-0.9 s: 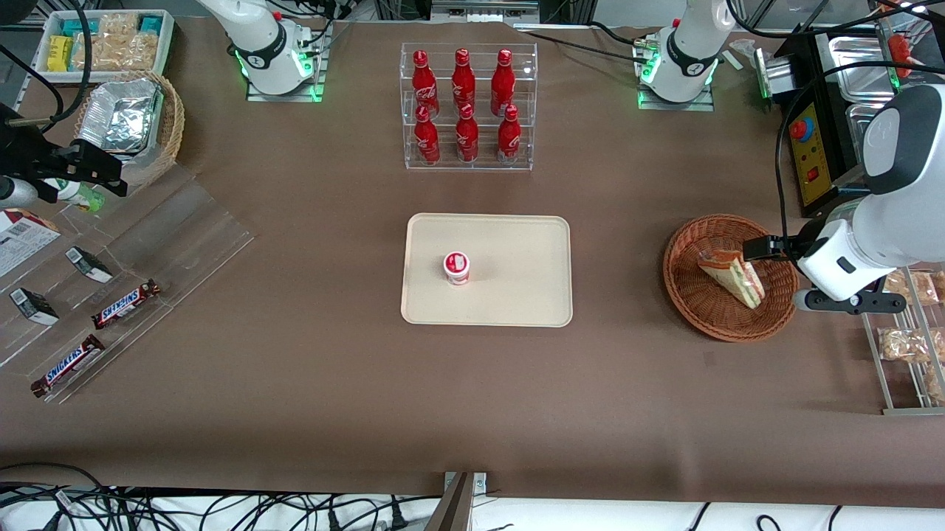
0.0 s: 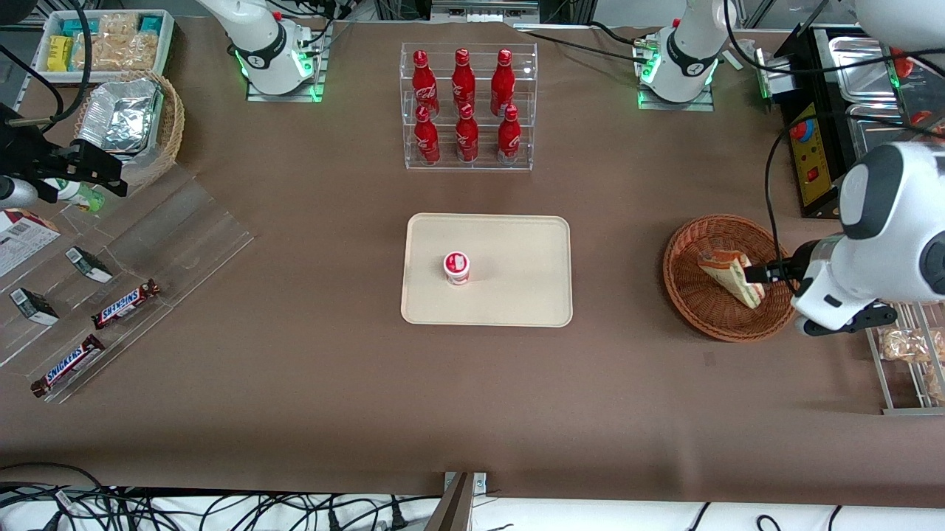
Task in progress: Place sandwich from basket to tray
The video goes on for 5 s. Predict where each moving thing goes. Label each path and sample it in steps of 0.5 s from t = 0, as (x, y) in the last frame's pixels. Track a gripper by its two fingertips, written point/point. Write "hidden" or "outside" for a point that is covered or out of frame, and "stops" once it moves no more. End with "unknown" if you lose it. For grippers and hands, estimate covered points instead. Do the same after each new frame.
wrapped triangular sandwich: (732, 276) (732, 276) (732, 276) (732, 276) (733, 277) (730, 272) (685, 255) (629, 248) (577, 249) (545, 257) (535, 262)
gripper: (752, 272)/(802, 262) (745, 295)/(782, 269) (726, 293)/(758, 265) (724, 286)/(754, 258) (728, 277)/(739, 267) (738, 273)/(750, 263) (696, 257)/(711, 249) (618, 233)/(635, 229) (558, 234)/(574, 233) (538, 244)/(553, 243) (524, 250)/(539, 249)

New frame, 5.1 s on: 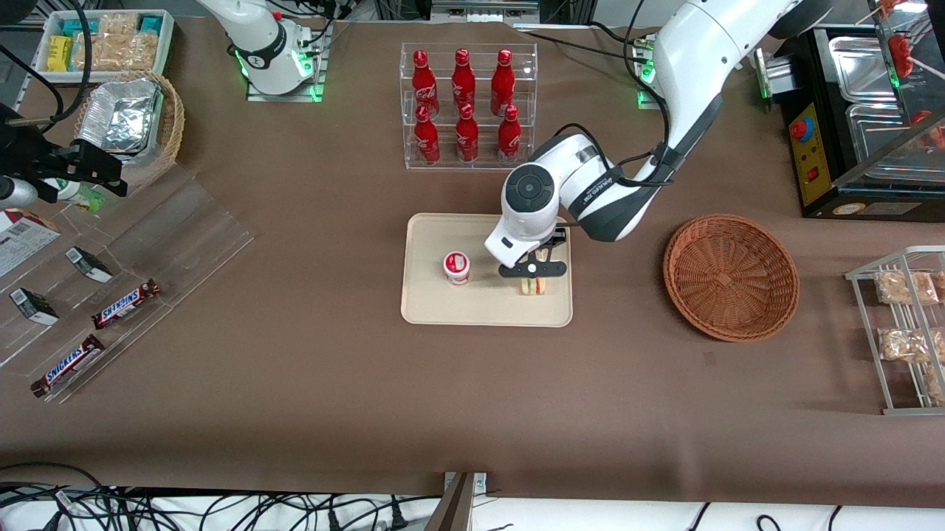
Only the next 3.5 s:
gripper: (524, 249)/(539, 249) (524, 252)/(539, 252) (518, 253)/(546, 251) (536, 278)/(578, 271) (589, 288)/(634, 280) (639, 290)/(687, 285) (674, 290)/(722, 290) (708, 285)/(757, 289)

